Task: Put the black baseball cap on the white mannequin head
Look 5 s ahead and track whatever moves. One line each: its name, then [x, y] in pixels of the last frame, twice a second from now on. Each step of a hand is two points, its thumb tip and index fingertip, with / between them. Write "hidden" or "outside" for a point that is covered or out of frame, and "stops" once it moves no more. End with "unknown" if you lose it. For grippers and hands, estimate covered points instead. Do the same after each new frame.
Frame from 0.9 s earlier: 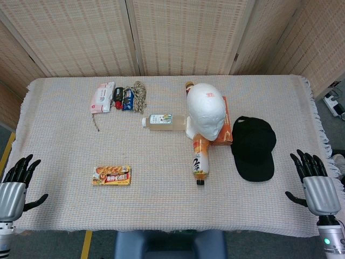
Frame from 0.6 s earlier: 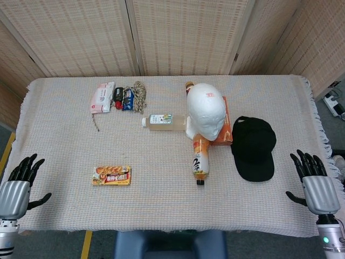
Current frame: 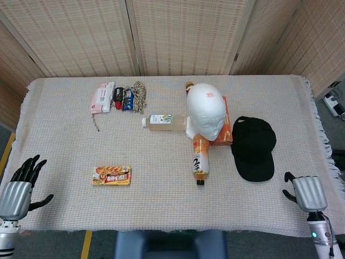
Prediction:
black baseball cap: [253, 148] [253, 148] [253, 148] [253, 148] [254, 145] [254, 139] [257, 131] [259, 119] [247, 96] [223, 91] [209, 103]
left robot hand: [53, 195]/[46, 160] [50, 194]/[42, 160] [50, 194]/[42, 160] [48, 193]/[40, 160] [45, 191]/[36, 158] [42, 189]/[31, 157] [41, 189]/[29, 157] stops
right robot hand: [283, 190]/[286, 181] [268, 190]/[272, 186] [263, 182]/[267, 172] [260, 181]/[265, 170] [259, 177]/[263, 165] [260, 168]/[263, 158] [266, 158]/[268, 150] [270, 145]/[274, 134] [260, 125]/[263, 114] [233, 120]/[235, 113] [218, 129]/[219, 122]

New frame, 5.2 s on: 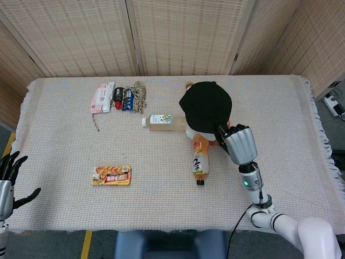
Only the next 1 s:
left robot hand: [40, 188]/[27, 156] [41, 189]/[29, 156] [46, 195]/[38, 161]
right robot hand: [216, 133]/[217, 126] [230, 149]/[230, 121] [272, 179]/[278, 145]

